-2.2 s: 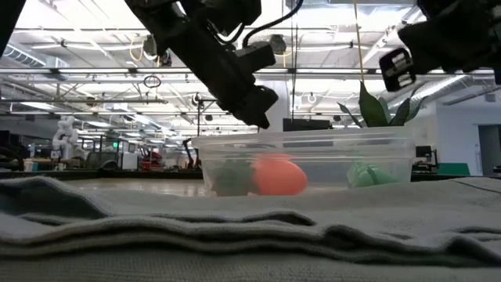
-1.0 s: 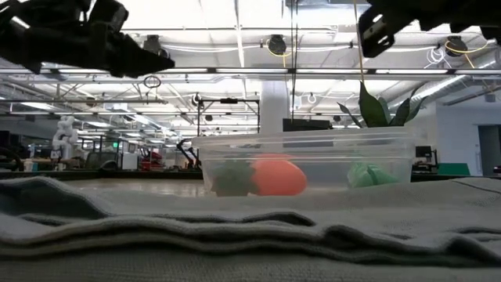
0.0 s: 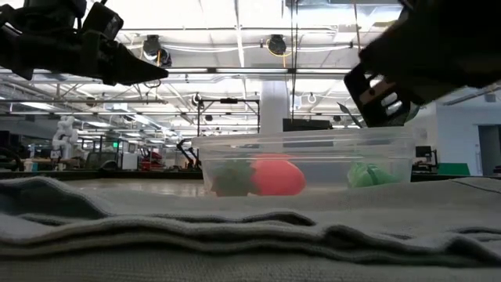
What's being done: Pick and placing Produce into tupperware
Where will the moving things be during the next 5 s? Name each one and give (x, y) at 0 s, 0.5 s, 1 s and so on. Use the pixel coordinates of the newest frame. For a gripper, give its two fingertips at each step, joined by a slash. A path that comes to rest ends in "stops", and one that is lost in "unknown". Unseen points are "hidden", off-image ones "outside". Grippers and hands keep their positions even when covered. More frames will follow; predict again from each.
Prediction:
clear plastic tupperware: (308, 162) (308, 162) (308, 162) (308, 162) (308, 162) (308, 162) (308, 162) (299, 163) (285, 165) (274, 166) (270, 167)
leafy toy strawberry: (233, 179) (233, 179) (233, 179) (233, 179) (233, 179) (233, 179) (233, 179) (229, 179) (222, 179) (216, 179) (213, 179)
red-orange toy produce: (277, 176) (277, 176) (277, 176) (277, 176) (277, 176) (277, 176) (277, 176) (271, 176) (260, 176) (251, 176) (246, 176)
green toy vegetable: (372, 177) (372, 177) (372, 177) (372, 177) (372, 177) (372, 177) (372, 177) (364, 178) (346, 179) (332, 179) (325, 179)
robot's right gripper: (365, 67)/(365, 67) (329, 103)/(329, 103) (325, 125)/(325, 125) (355, 49)/(355, 49) (386, 74)/(386, 74) (397, 99)/(397, 99) (421, 128)/(421, 128) (395, 162)/(395, 162) (369, 166)/(369, 166) (348, 161)/(348, 161) (349, 131)/(349, 131)

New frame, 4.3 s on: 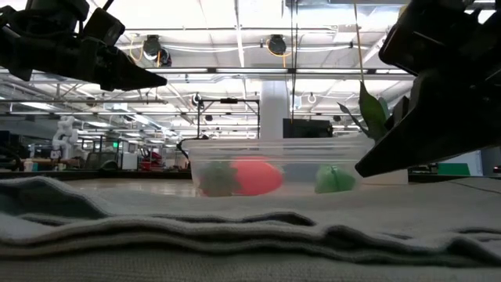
clear plastic tupperware: (276, 166) (272, 166) (267, 167) (265, 167) stops
red-orange toy produce: (254, 176) (248, 176) (243, 176) stops
green toy vegetable: (335, 179) (328, 179) (321, 179) (319, 179) (315, 179) stops
robot's left gripper: (168, 81)/(167, 81) (167, 82)/(167, 82) (167, 83)/(167, 82) (167, 85)/(166, 84) (167, 84)/(166, 84) (164, 80)/(163, 80) (153, 55)/(152, 55) (140, 58)/(140, 58) (139, 60)/(139, 60) (131, 47)/(131, 47) (133, 56)/(133, 56)
robot's right gripper: (357, 170)/(357, 170) (347, 156)/(347, 156) (331, 132)/(331, 132) (330, 153)/(330, 153) (323, 165)/(323, 165) (320, 107)/(320, 107) (340, 67)/(340, 67) (350, 71)/(350, 71) (339, 49)/(339, 49) (361, 45)/(361, 45) (361, 65)/(361, 65)

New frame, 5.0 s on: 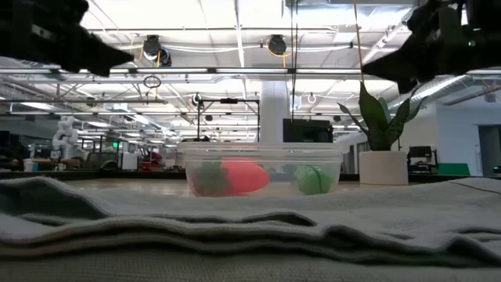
robot's left gripper: (133, 56)/(133, 56) (128, 101)/(128, 101) (129, 106)/(129, 106) (146, 114)/(146, 114) (150, 109)/(150, 109) (153, 73)/(153, 73) (132, 49)/(131, 49) (121, 39)/(121, 39) (107, 33)/(107, 33) (121, 49)/(121, 49) (118, 53)/(117, 53)
robot's right gripper: (361, 65)/(361, 65) (365, 98)/(365, 98) (353, 119)/(353, 119) (349, 132)/(349, 132) (346, 114)/(346, 114) (343, 81)/(343, 81) (369, 66)/(369, 66) (382, 54)/(382, 54) (390, 50)/(390, 50) (392, 41)/(392, 41) (392, 52)/(392, 52)

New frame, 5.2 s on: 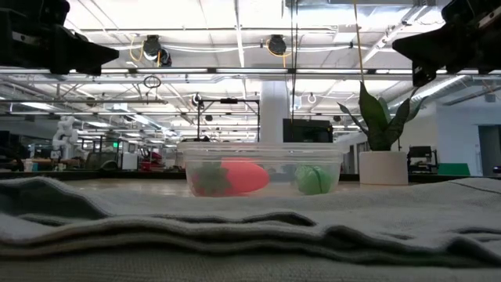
robot's left gripper: (117, 55)/(117, 55) (116, 58)/(116, 57) (116, 59)/(116, 58) (116, 62)/(115, 61) (116, 65)/(114, 64) (118, 77)/(117, 77) stops

